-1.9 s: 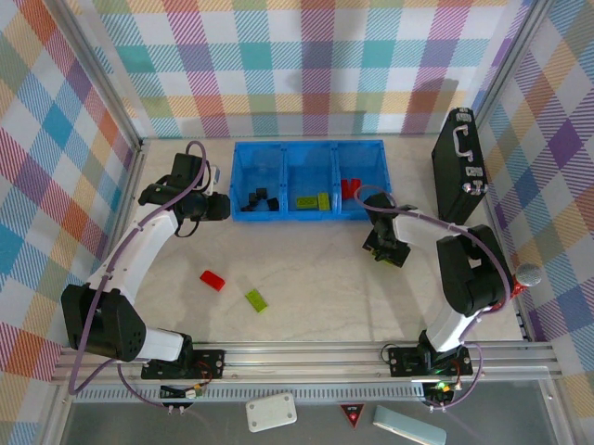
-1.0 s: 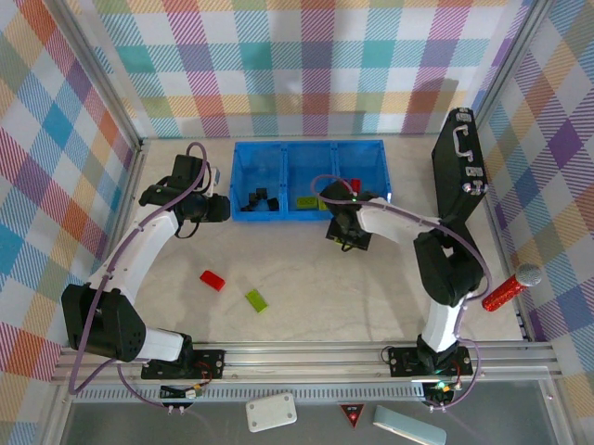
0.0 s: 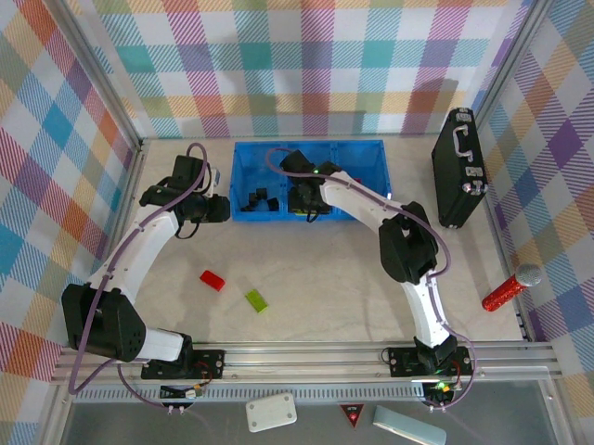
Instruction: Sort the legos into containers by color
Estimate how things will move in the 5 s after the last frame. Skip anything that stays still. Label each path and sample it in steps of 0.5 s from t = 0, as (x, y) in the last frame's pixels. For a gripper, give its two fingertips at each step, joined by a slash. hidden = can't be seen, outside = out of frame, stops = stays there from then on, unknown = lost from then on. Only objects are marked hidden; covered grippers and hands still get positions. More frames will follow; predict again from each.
green lego brick: (305, 210) (306, 191) stops
robot's left gripper: (211, 211)/(224, 210) (211, 212)/(224, 212) (211, 213)/(224, 213) (211, 213)/(224, 213) (212, 214)/(225, 213) (213, 215)/(226, 214) (209, 215)/(222, 214) (179, 215)/(192, 211) stops
robot's right gripper: (298, 206)/(318, 207) (298, 187)/(317, 187) (297, 186)/(315, 186) (296, 189)/(316, 189) (296, 190)/(318, 189) (289, 187)/(312, 185) (272, 231)/(294, 224) (255, 272)/(276, 262) (248, 296)/(267, 286) (249, 299)/(265, 290) (247, 304)/(260, 296)

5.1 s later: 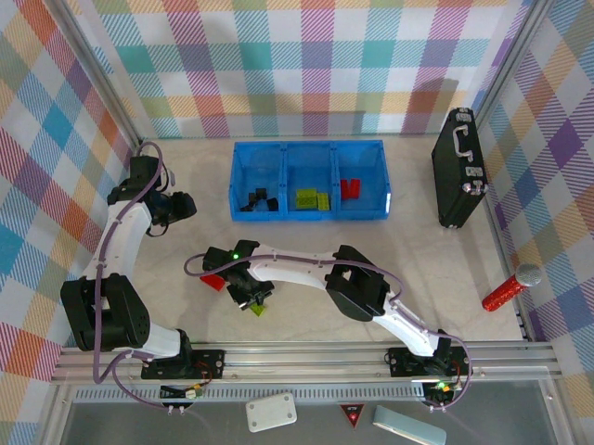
green lego brick: (255, 305) (253, 305) (255, 293) (262, 273) (265, 261) hidden hidden hidden hidden hidden hidden
robot's right gripper: (249, 304)/(260, 297) (249, 300)/(255, 297) (247, 299)/(251, 297) (251, 272)/(255, 270) (275, 239)/(279, 237) (285, 219)/(287, 213) (299, 190)/(300, 185) (299, 179)/(300, 174) (304, 177)/(305, 172) stops

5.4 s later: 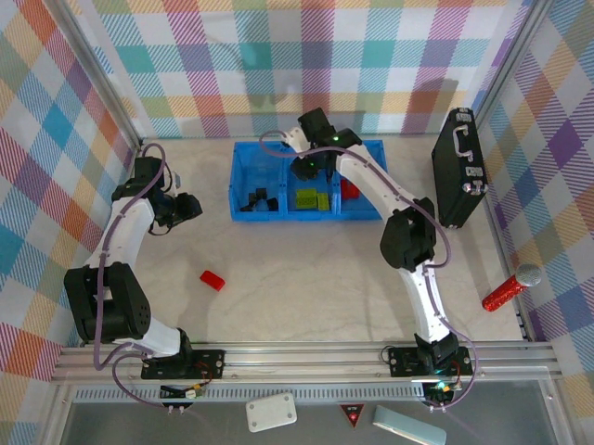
red lego brick: (213, 280) (213, 280) (213, 280) (213, 280) (213, 280) (213, 281) (224, 271) (236, 261) (268, 242) (299, 225) (307, 222)
robot's left gripper: (184, 218)/(196, 212) (187, 222)/(200, 216) (189, 239)/(206, 231) (189, 271)/(209, 259) (196, 288)/(215, 275) (206, 285)/(219, 277) (213, 278)/(223, 272) (231, 260)/(241, 256) (264, 242)/(273, 237) (295, 225)/(303, 219) (304, 221)/(312, 215)
robot's right gripper: (298, 171)/(307, 162) (306, 192)/(321, 188) (319, 226)/(336, 223) (321, 231)/(338, 228) (321, 236)/(337, 233) (322, 241)/(339, 238) (324, 241)/(341, 238) (335, 245)/(353, 241) (325, 249)/(341, 248) (308, 236)/(321, 236) (305, 229)/(314, 229)

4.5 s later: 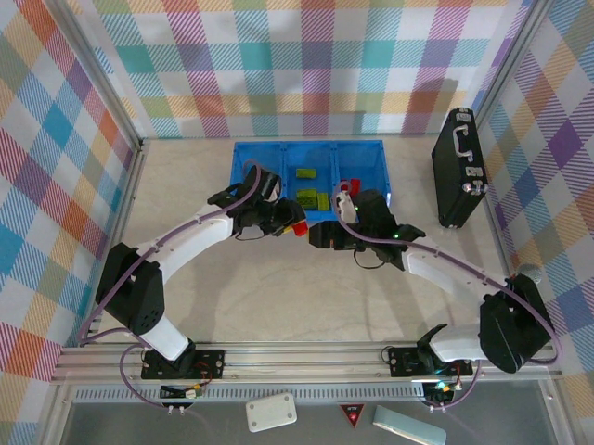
red lego brick: (299, 225) (307, 222) (310, 221) (324, 215) (348, 196) hidden hidden hidden hidden (368, 184) (368, 184)
robot's left gripper: (295, 225)/(303, 219) (304, 221)/(312, 215) (303, 221)/(313, 214) (294, 220)/(307, 212) (254, 221)/(268, 213) (218, 228)/(234, 221) (208, 235)/(225, 231) (205, 234)/(223, 231) (201, 234)/(219, 230) (198, 235)/(220, 229) (190, 233)/(221, 222)
robot's right gripper: (307, 236)/(321, 236) (305, 229)/(314, 229) (306, 227)/(312, 227) (319, 226)/(324, 226) (345, 211)/(351, 212) (357, 196)/(364, 196) (362, 185)/(368, 184) (363, 188)/(369, 187) (360, 188)/(371, 187) (363, 176)/(378, 175) (371, 200)/(400, 199)

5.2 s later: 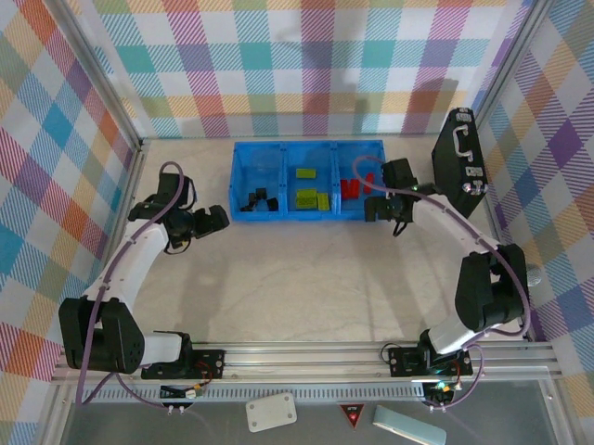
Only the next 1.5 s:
robot's left gripper: (190, 236)/(220, 223) (171, 239)/(204, 229) (175, 228)/(207, 222) (193, 223)/(223, 221)
robot's right gripper: (374, 212)/(407, 211) (392, 230)/(425, 232) (394, 212)/(427, 213) (392, 215)/(423, 215)

